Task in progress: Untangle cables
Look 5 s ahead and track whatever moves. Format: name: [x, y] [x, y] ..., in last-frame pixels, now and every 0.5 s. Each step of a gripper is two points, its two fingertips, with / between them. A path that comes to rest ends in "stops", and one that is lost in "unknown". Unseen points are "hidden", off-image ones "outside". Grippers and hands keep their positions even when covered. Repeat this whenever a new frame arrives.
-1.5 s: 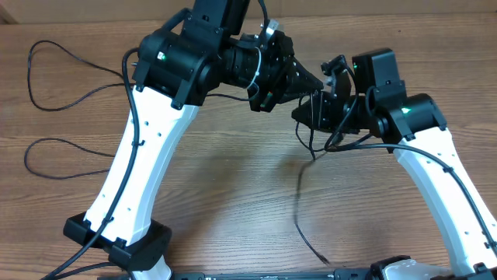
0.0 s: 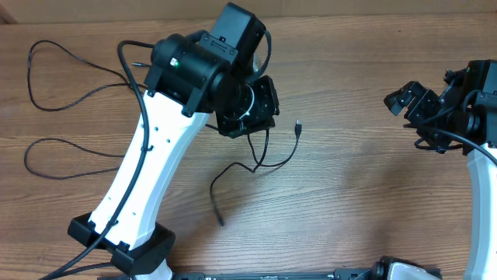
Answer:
black USB cable: [252, 162] [252, 159] [252, 156] [252, 153] [211, 174] [170, 195] [130, 210] [119, 209] [108, 209] [97, 208] [97, 210]
robot's left gripper: [272, 124]/[272, 124] [241, 109]/[242, 109] [206, 111]/[206, 110] [241, 118]/[241, 118] [195, 147]/[196, 146] [127, 151]/[128, 151] [76, 182]/[76, 182] [2, 204]/[2, 202] outside [35, 179]/[47, 158] [61, 185]/[76, 166]

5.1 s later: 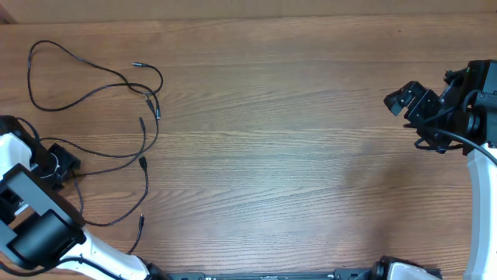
black USB cable: [97, 210] [92, 211] [87, 212] [83, 208] [81, 205] [81, 205] [81, 205] [77, 210] [72, 217] stops
robot's left gripper: [65, 186]/[78, 170] [51, 183]/[51, 183] [7, 195]/[7, 194] [3, 191]/[15, 172] outside [72, 155]/[72, 155] [65, 174]/[65, 174] [64, 188]/[64, 188] [47, 198]/[48, 198] [59, 167]/[59, 167] [46, 151]/[47, 151]

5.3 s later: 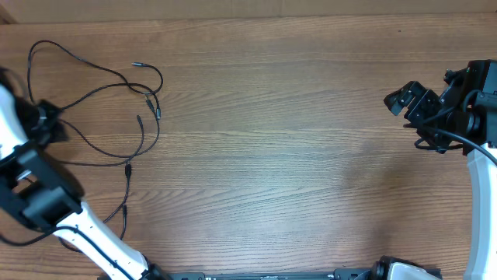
black USB cable: [70, 218] [70, 218] [70, 218] [70, 218] [70, 218] [70, 218] [70, 218] [70, 218] [70, 218] [66, 213] [59, 204]
black cable with slim plug: [99, 142] [99, 142] [99, 142] [98, 141] [90, 135] stops
robot's left gripper: [74, 139]/[74, 139] [119, 136]/[119, 136] [144, 160]/[144, 160] [138, 149]/[138, 149] [129, 139]/[130, 139] [102, 134]/[102, 134] [68, 168]/[68, 168] [21, 187]/[42, 162] [28, 199]/[38, 186] [28, 189]/[28, 189] [0, 180]/[6, 165]

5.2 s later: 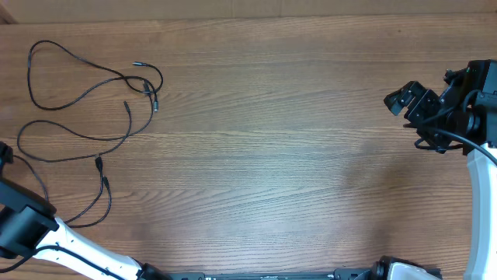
black USB cable: [56, 201] [56, 201] [56, 201] [59, 200] [77, 195] [81, 194] [81, 194] [81, 194] [81, 194] [78, 196] [72, 199]
robot's left gripper: [3, 183]/[11, 164] [44, 168]/[44, 168] [92, 176]/[92, 175] [100, 180]/[100, 180] [123, 174]/[123, 174] [114, 163]/[114, 163] [75, 189]/[75, 189] [57, 201]/[57, 201] [58, 160]/[58, 160] [76, 178]/[76, 178] [62, 192]/[62, 192]

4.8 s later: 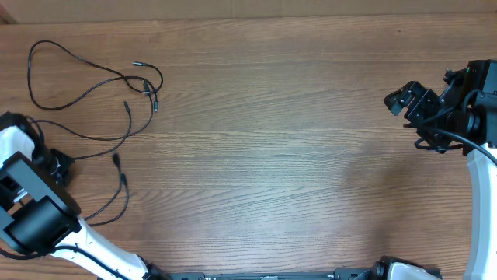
robot's left gripper: [64, 188]/[64, 188] [54, 177]/[54, 177] [83, 107]/[83, 107] [191, 110]/[192, 110] [179, 123]/[194, 122] [129, 133]/[178, 128] [131, 129]/[180, 123] [136, 126]/[183, 119] stops
robot's right gripper: [387, 101]/[417, 127] [387, 101]/[417, 127] [387, 101]/[417, 127] [387, 101]/[417, 127] [388, 99]/[418, 126] [372, 103]/[397, 128] [369, 115]/[398, 137] [376, 157]/[412, 174] [373, 175]/[410, 193] [374, 175]/[411, 194] [393, 166]/[435, 187]

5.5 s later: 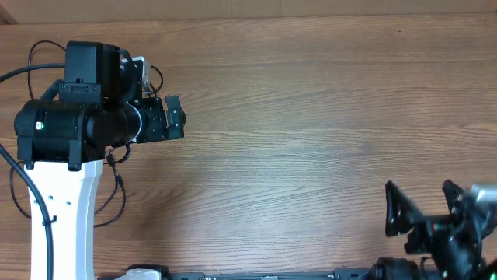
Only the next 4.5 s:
robot's right gripper: [390, 184]/[442, 182] [360, 184]/[407, 167] [350, 163]/[393, 147] [348, 160]/[390, 148] [346, 162]/[386, 153] [357, 158]/[398, 154] stops

